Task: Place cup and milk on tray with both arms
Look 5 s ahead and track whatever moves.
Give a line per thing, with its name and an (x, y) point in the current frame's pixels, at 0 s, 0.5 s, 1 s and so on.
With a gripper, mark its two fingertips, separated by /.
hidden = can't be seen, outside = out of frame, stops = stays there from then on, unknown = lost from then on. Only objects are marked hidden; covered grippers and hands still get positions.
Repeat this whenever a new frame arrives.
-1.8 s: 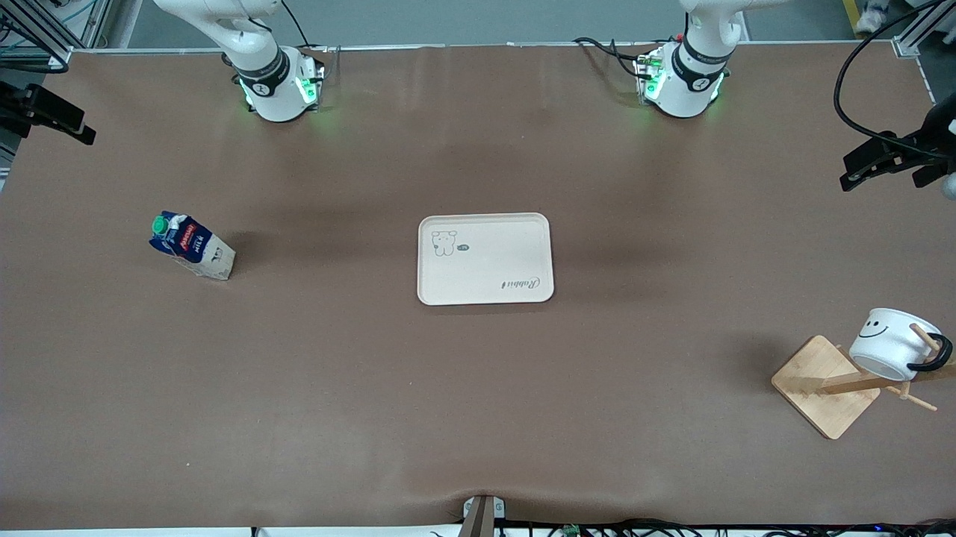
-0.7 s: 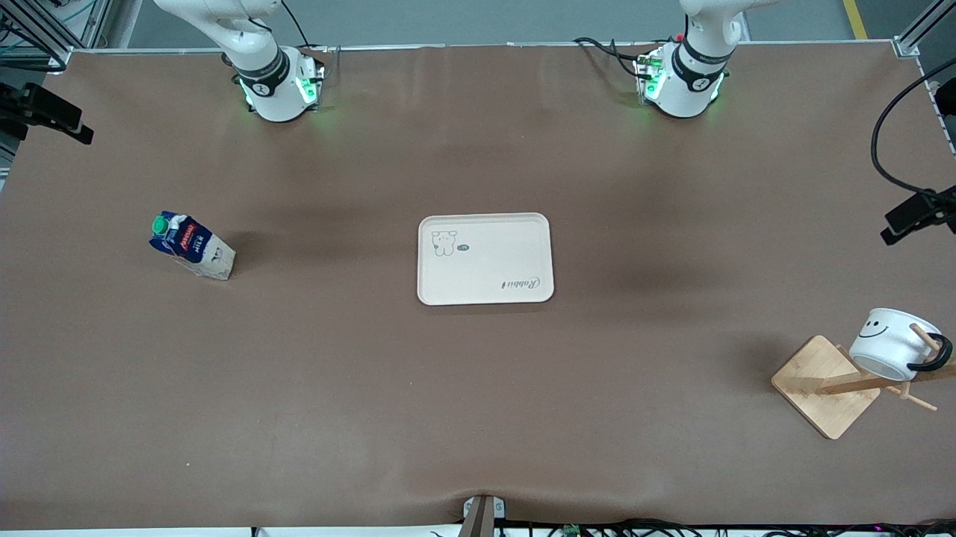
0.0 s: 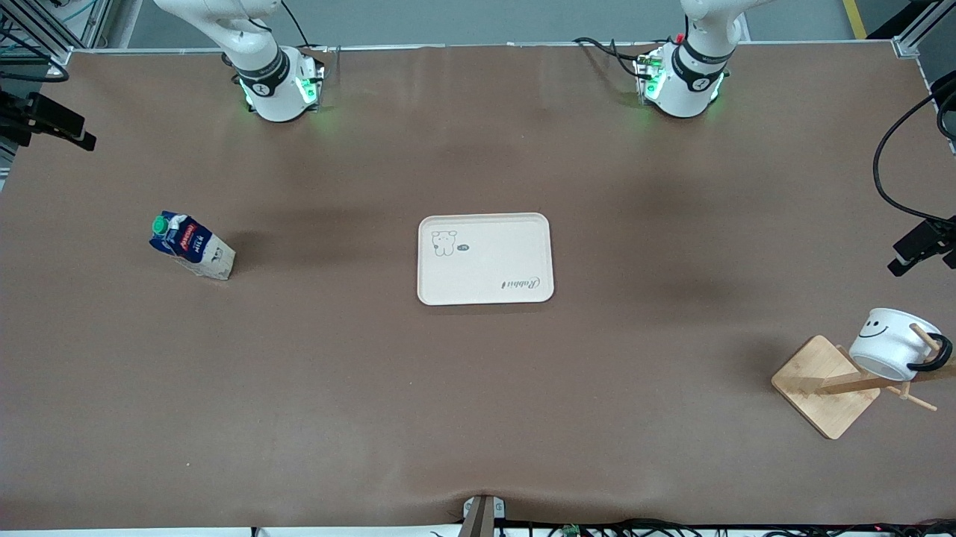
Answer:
white smiley mug: (896, 345) (896, 345) (895, 347) (895, 349) (900, 350) (900, 351) (894, 347) (879, 337) (861, 326) (833, 321) (805, 316)
robot's left gripper: (896, 272)/(947, 265) (889, 301)/(935, 302) (883, 321)/(925, 325) (875, 336)/(903, 338) (875, 339)/(890, 341) (868, 342)/(872, 343) (867, 342)/(870, 342) (853, 326)/(856, 327) (834, 317)/(837, 318) (815, 312)/(818, 313) (781, 307)/(784, 307)
robot's right gripper: (32, 140)/(92, 144) (32, 141)/(92, 145) (33, 142)/(92, 146) (33, 142)/(92, 146) (34, 143)/(94, 147) (35, 144)/(94, 148) (34, 144)/(93, 148) (34, 145)/(92, 149) (37, 152)/(95, 152) (42, 166)/(98, 168) (26, 175)/(81, 176)

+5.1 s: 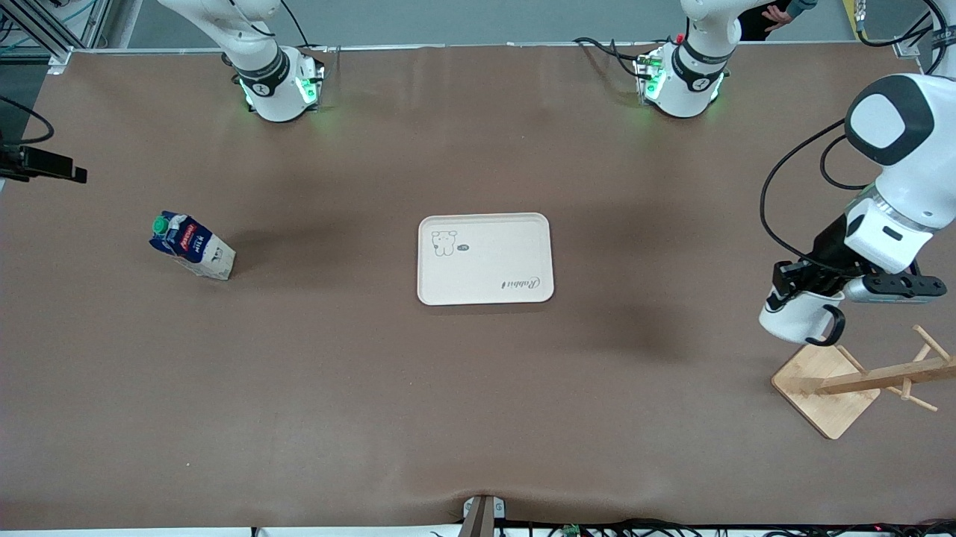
white smiley mug: (799, 315) (764, 300) (721, 289) (669, 277) (608, 262) (566, 254) (545, 255) (526, 257) (524, 263) stops
robot's left gripper: (772, 305)/(775, 305) (742, 292)/(745, 291) (702, 282)/(705, 281) (649, 267)/(652, 266) (576, 258)/(579, 257) (531, 256)/(533, 255) (513, 253)/(516, 251) (503, 258)/(507, 256) (496, 282)/(517, 266) (567, 305)/(604, 278) (703, 294)/(751, 278)
robot's right gripper: (32, 176)/(85, 177) (49, 188)/(98, 189) (35, 185)/(81, 190) (29, 182)/(70, 190) (49, 194)/(89, 202) (80, 194)/(118, 202) (87, 189)/(127, 196) (112, 208)/(154, 214) (124, 215)/(165, 220) (140, 223)/(180, 228) (147, 224)/(186, 229)

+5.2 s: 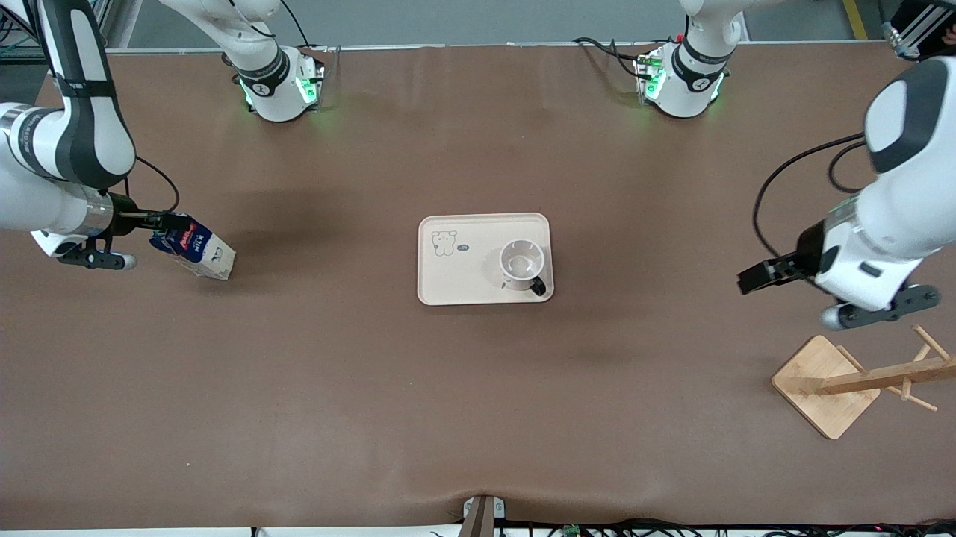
blue and white milk carton: (193, 246) (193, 246) (190, 246) (193, 246) (193, 246) (196, 243) (216, 223) (280, 218) (373, 223) (428, 236) (441, 243)
robot's left gripper: (744, 286)/(796, 272) (805, 254)/(864, 246) (826, 207)/(894, 198) (824, 175)/(893, 167) (831, 153)/(900, 144) (820, 153)/(887, 146) stops
robot's right gripper: (146, 221)/(186, 225) (137, 214)/(177, 218) (142, 214)/(181, 218) (148, 219)/(186, 224) (150, 226)/(189, 231) (166, 227)/(188, 229) (180, 202)/(203, 200) (250, 196)/(276, 196) (354, 199)/(379, 199) (412, 218)/(435, 220) (442, 216)/(465, 217)

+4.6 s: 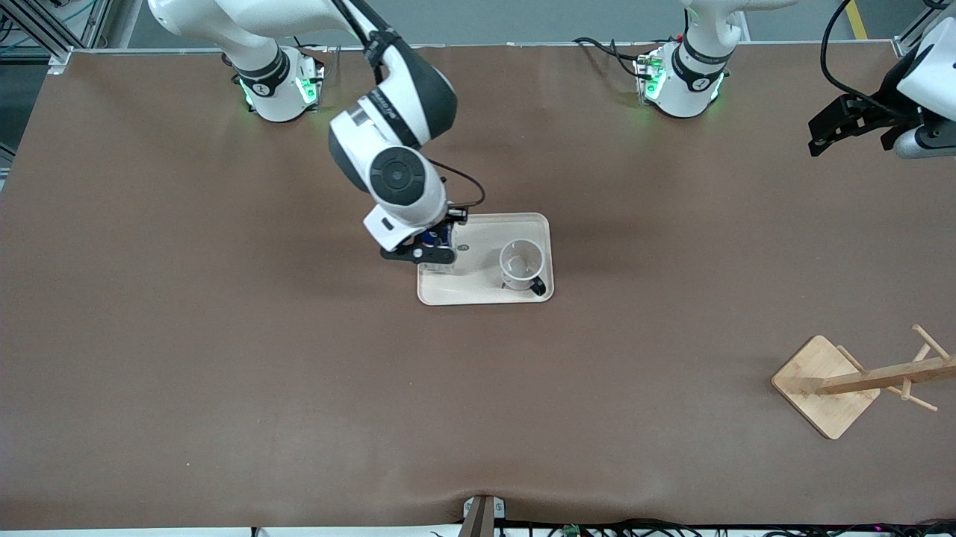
robot's right gripper: (423, 218)/(447, 220) (442, 219)/(465, 221) (436, 228)/(463, 230) (427, 229)/(470, 233) (417, 215)/(463, 219) (353, 186)/(405, 194) (208, 164)/(267, 183) (75, 159)/(133, 175) (25, 153)/(80, 167) (8, 154)/(64, 166) (8, 156)/(65, 166)

